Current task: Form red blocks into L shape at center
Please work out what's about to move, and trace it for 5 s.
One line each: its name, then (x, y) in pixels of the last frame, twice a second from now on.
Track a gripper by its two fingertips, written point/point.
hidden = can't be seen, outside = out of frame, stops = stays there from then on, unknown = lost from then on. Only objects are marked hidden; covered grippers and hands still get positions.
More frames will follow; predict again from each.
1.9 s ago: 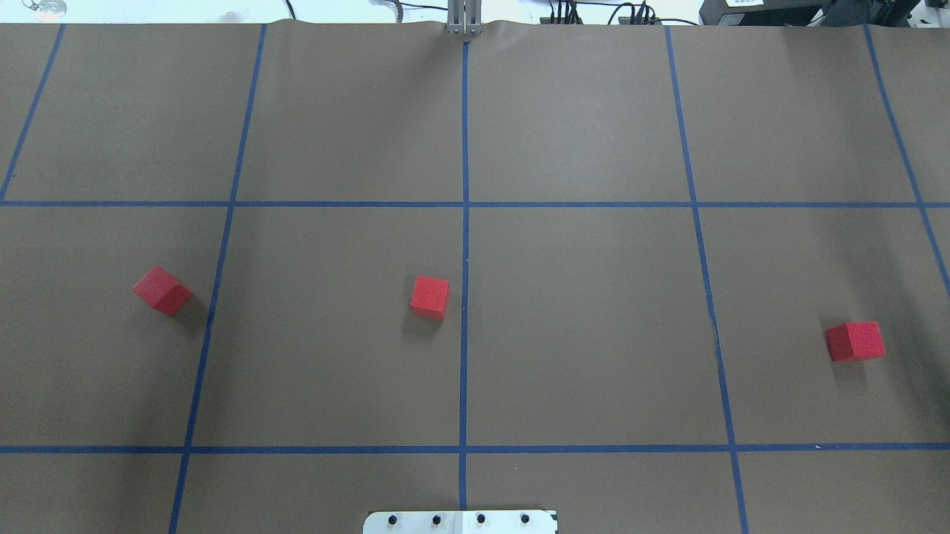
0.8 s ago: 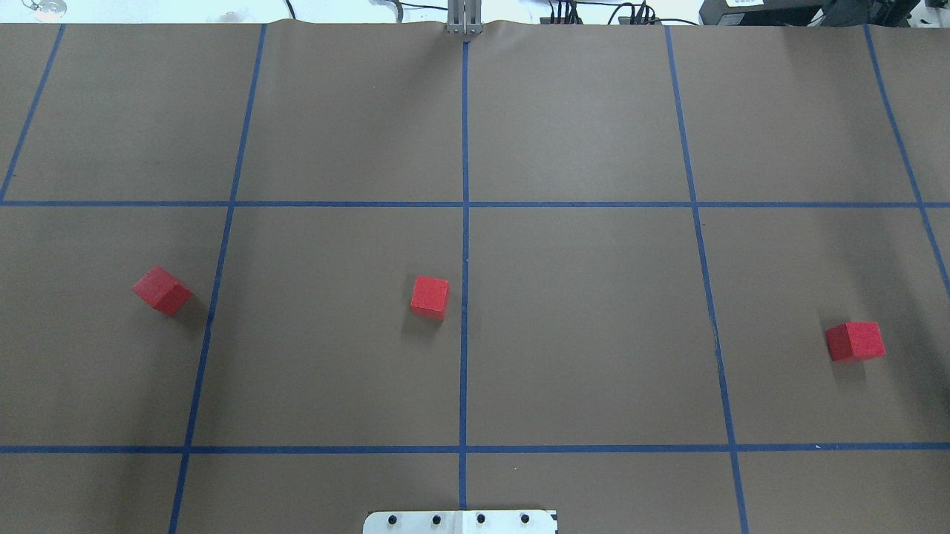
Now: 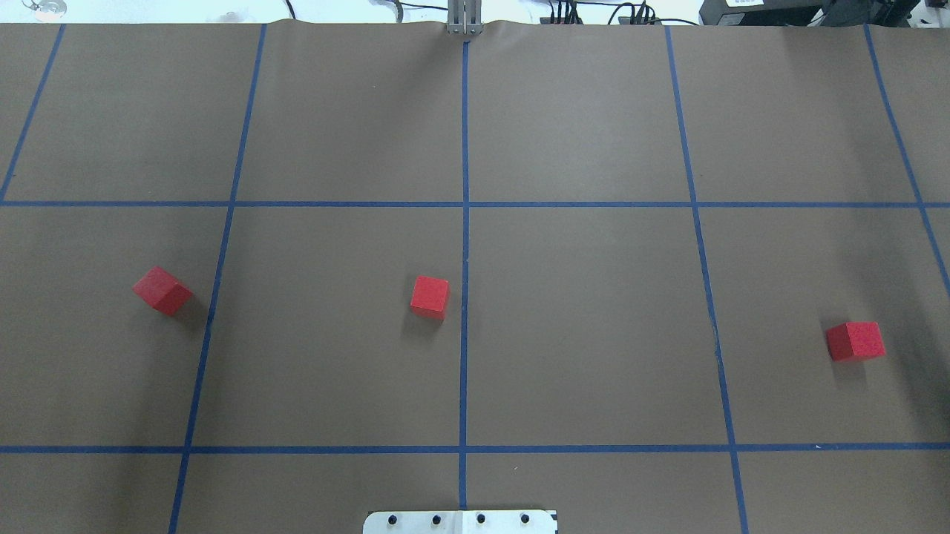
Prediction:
red cube: (855, 341) (855, 341) (855, 341) (855, 341) (855, 341) (855, 341) (847, 335) (820, 318) (692, 302) (543, 303) (492, 318)
robot's right gripper: outside (912, 250)/outside (878, 294)/(931, 299) (854, 327)/(908, 328) (846, 337)/(900, 338) (831, 339)/(882, 340) (832, 340)/(862, 340) (794, 312)/(824, 312) (636, 285)/(670, 288) (500, 299)/(535, 303) (424, 325)/(458, 329)

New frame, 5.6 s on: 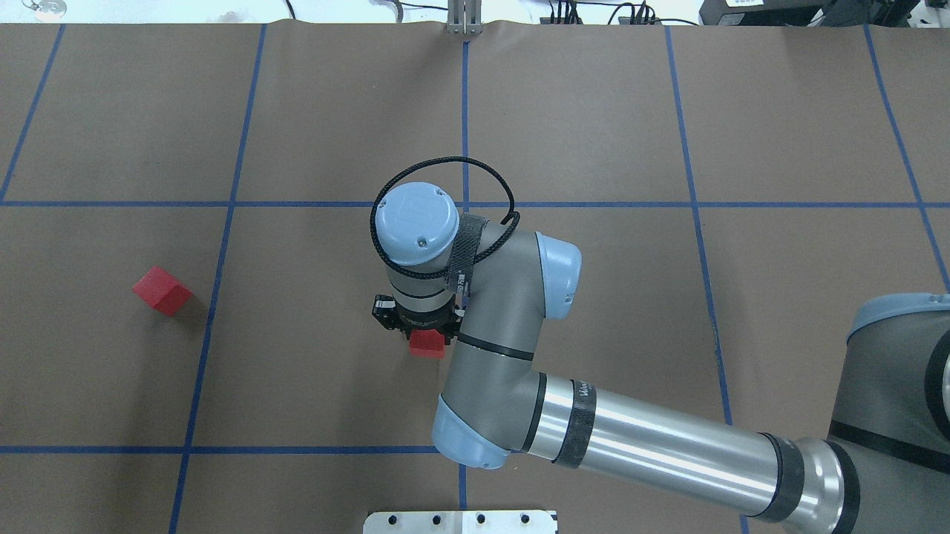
robot's right gripper: (414, 337)/(447, 341) (414, 330)/(445, 334) (409, 328)/(441, 332) (409, 326)/(440, 330) (411, 327)/(443, 331) (412, 327)/(443, 331) (413, 327)/(444, 330) (414, 326)/(445, 330) (413, 325)/(446, 329) (403, 322)/(454, 328) (404, 303)/(461, 311)

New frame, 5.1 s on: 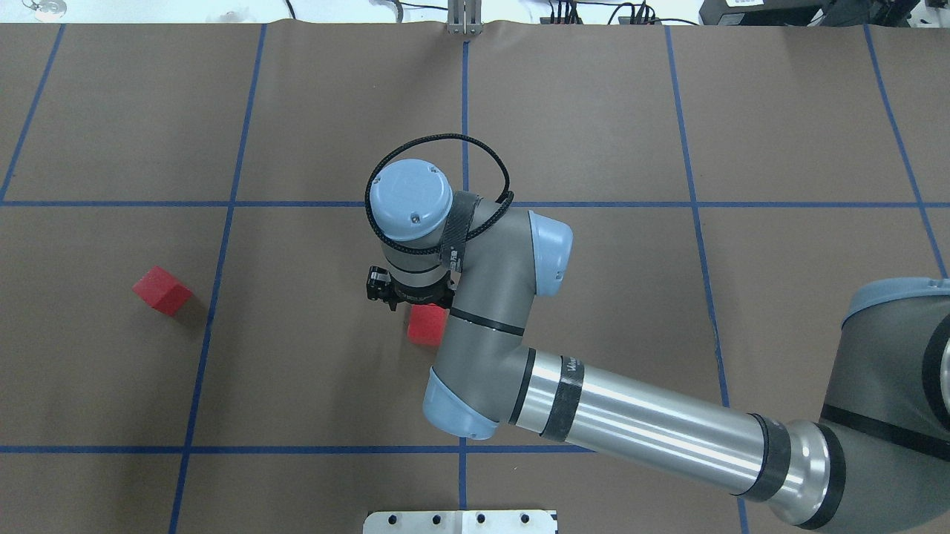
red cube: (162, 291) (162, 291) (162, 291) (162, 291) (162, 291) (162, 291) (162, 291) (162, 292) (159, 298) (196, 259) (300, 266)
robot's left gripper: outside outside (42, 263)/(92, 286) (85, 268)/(129, 299) (120, 271)/(162, 302) (141, 271)/(181, 301) (143, 273)/(184, 303) (146, 277)/(184, 303) (149, 286)/(178, 297) (186, 259)/(221, 254) (285, 277)/(312, 254)
robot's right gripper: (414, 297)/(473, 305) (521, 256)/(580, 271) (603, 239)/(663, 247) (650, 244)/(709, 246) (652, 245)/(711, 247) (651, 245)/(710, 247) (651, 245)/(709, 247) (650, 245)/(708, 247) (650, 244)/(708, 246) (652, 241)/(711, 243) (681, 221)/(740, 226)

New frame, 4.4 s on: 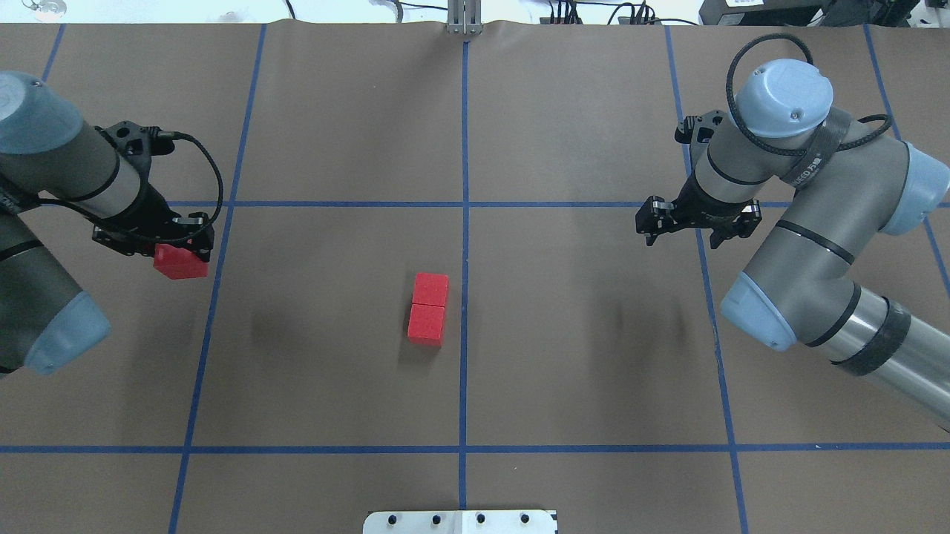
red cube: (180, 258) (286, 266) (355, 257) (380, 255) (383, 259) (388, 270) (393, 282) (397, 290) stops
robot's left gripper: (171, 260)/(207, 259) (275, 275)/(304, 254) (349, 273)/(364, 244) (373, 271)/(380, 242) (380, 276)/(381, 246) (391, 289)/(391, 259) (394, 301)/(396, 271) (397, 308)/(399, 278) stops
robot's right gripper: (651, 242)/(710, 244) (674, 223)/(734, 228) (706, 216)/(767, 223) (717, 215)/(778, 223) stops

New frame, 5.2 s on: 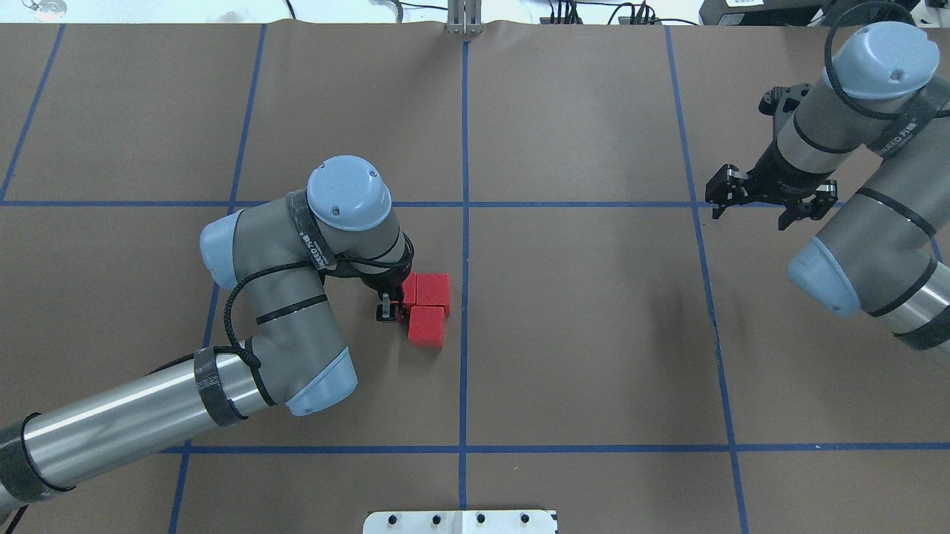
robot's left gripper: (401, 312)/(403, 282) (401, 321)/(405, 272) (395, 319)/(400, 267) (320, 347)/(336, 292) (250, 364)/(280, 309) (139, 331)/(191, 284) outside/(17, 237) outside outside outside outside
robot's right gripper: (717, 216)/(778, 225) (716, 216)/(777, 225) (716, 216)/(777, 225) (717, 216)/(777, 225) (718, 214)/(778, 224) (755, 201)/(817, 209) (867, 180)/(931, 183) outside outside stops

